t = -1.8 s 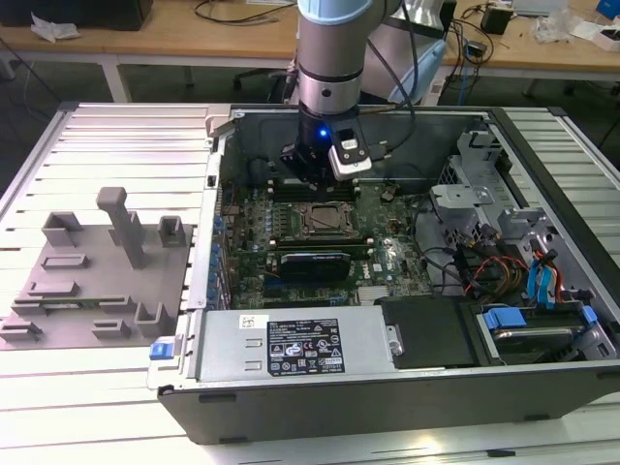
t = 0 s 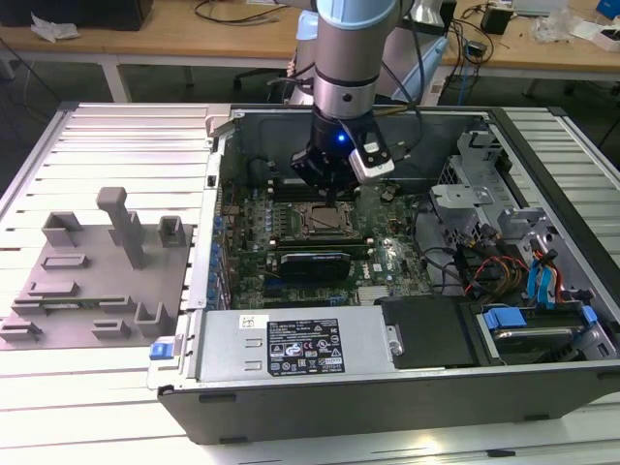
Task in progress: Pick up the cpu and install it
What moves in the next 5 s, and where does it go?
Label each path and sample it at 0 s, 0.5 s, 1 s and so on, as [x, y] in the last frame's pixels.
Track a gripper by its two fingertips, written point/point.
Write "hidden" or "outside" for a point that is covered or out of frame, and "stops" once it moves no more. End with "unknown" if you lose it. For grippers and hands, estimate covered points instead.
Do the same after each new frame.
gripper: [330, 206]/[329, 206] [329, 207]/[328, 207] [329, 213]/[329, 213] [329, 217]/[329, 217] [329, 213]/[329, 213] [329, 212]/[329, 212] [330, 212]/[329, 212] [330, 211]/[329, 211] [330, 208]/[330, 208] [331, 212]/[330, 212] [332, 219]/[331, 219]

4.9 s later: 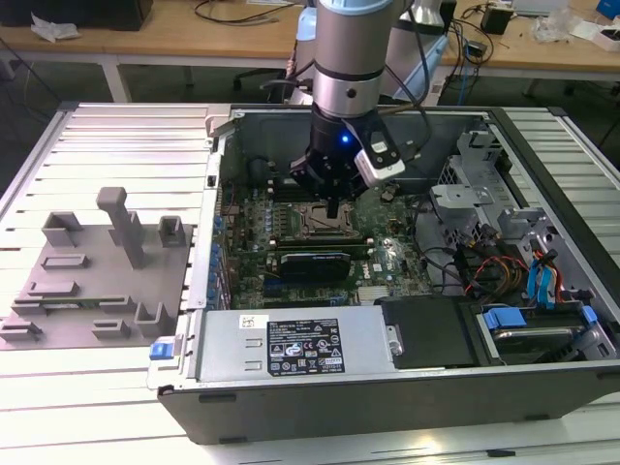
gripper: [332, 218]/[331, 218] [332, 225]/[332, 225] [326, 225]/[325, 225] [323, 226]/[323, 226] [316, 227]/[315, 227] [312, 228]/[311, 228] [309, 229]/[309, 229] stops

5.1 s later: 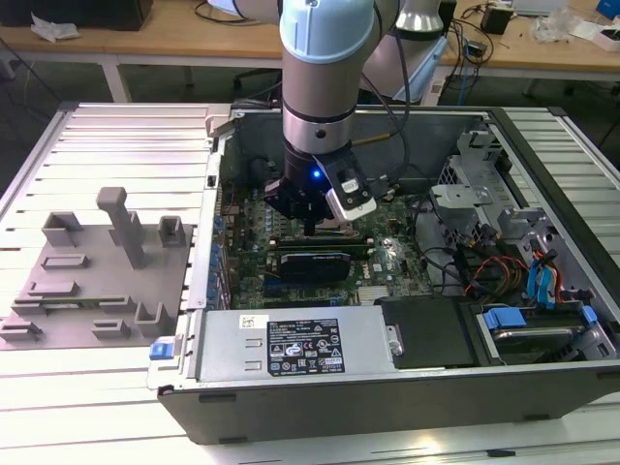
gripper: [309, 233]/[309, 233] [309, 233]/[309, 233] [309, 234]/[309, 234] [309, 234]/[308, 234] [305, 234]/[305, 234] [303, 233]/[302, 233] [301, 232]/[301, 232] [300, 231]/[300, 231] [300, 230]/[300, 230] [301, 223]/[300, 223] [301, 213]/[301, 213]

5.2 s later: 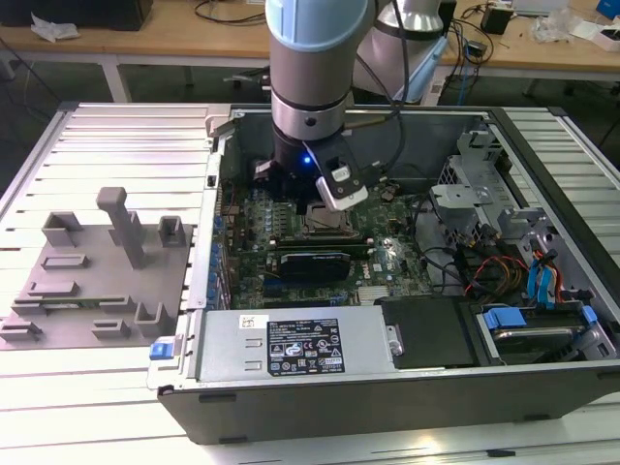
gripper: [302, 211]/[301, 211] [309, 211]/[308, 211] [322, 211]/[322, 211] [326, 214]/[326, 214] [326, 220]/[326, 220] [320, 223]/[319, 223] [315, 227]/[314, 227] [314, 228]/[313, 228] [312, 230]/[311, 230] [308, 233]/[308, 233] [306, 234]/[305, 234]

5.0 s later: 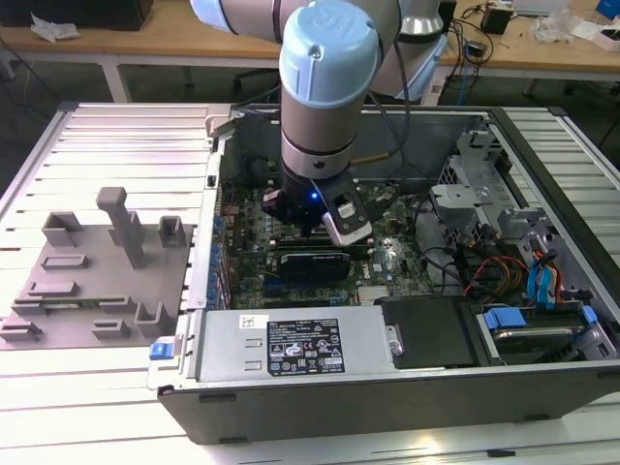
gripper: [306, 234]/[305, 234] [302, 235]/[302, 235] [301, 235]/[300, 235] [300, 236]/[299, 236] [299, 236]/[299, 236] [299, 235]/[299, 235] [299, 233]/[299, 233] [301, 225]/[300, 225] [302, 222]/[302, 222] [309, 223]/[309, 223] [323, 223]/[322, 223]

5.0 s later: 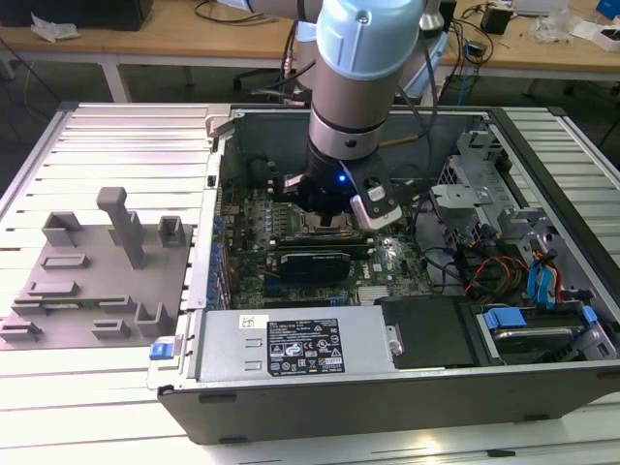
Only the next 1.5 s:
gripper: [323, 223]/[322, 223] [331, 217]/[330, 217] [333, 211]/[332, 211] [332, 208]/[332, 208]

